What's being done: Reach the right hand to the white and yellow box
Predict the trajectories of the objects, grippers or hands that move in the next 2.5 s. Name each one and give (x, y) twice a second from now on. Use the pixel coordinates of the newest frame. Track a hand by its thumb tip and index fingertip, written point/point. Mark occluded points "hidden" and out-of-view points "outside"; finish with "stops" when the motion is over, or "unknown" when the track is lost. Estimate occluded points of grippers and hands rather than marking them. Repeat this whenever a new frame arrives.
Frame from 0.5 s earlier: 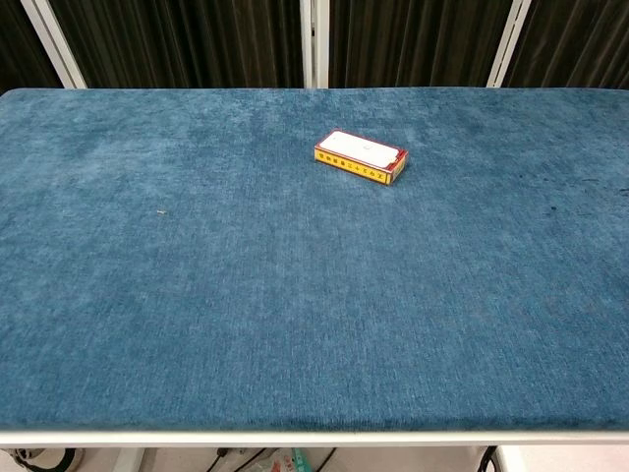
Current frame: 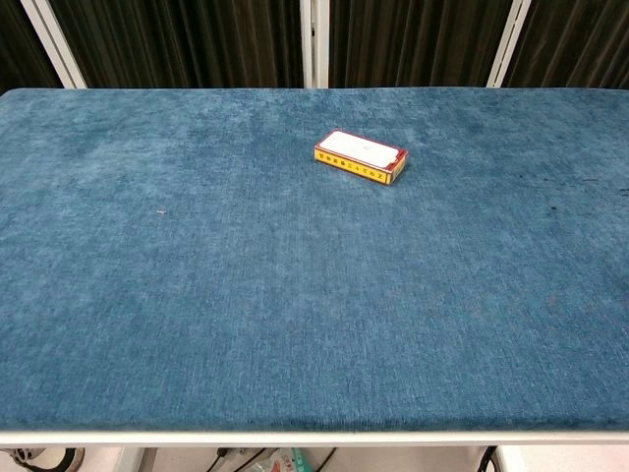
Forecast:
white and yellow box: (361, 156) (361, 156) (361, 156) (361, 156) (358, 147) (355, 132)
five-fingered robot hand: outside (581, 200)/(556, 71) (401, 184)/(394, 88) (357, 179)/(364, 105) (355, 171)/(358, 115) (355, 152)/(350, 110)

